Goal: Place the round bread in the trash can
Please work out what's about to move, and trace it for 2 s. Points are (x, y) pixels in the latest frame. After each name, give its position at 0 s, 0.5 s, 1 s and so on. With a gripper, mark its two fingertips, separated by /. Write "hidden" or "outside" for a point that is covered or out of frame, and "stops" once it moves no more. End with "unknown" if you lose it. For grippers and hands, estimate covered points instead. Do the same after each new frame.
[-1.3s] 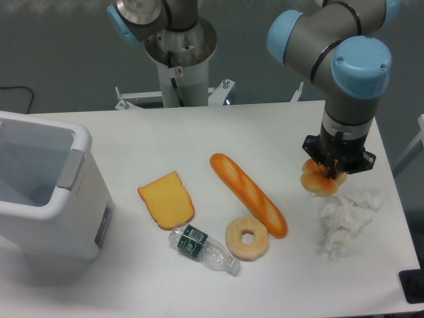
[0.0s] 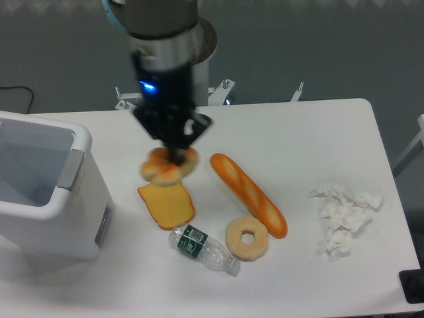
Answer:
round bread roll: (169, 166) (49, 152) hidden hidden hidden
gripper: (174, 163)/(174, 163) (57, 147)/(57, 147) (20, 139)/outside (117, 139)/(75, 126) (282, 139)/(241, 129)

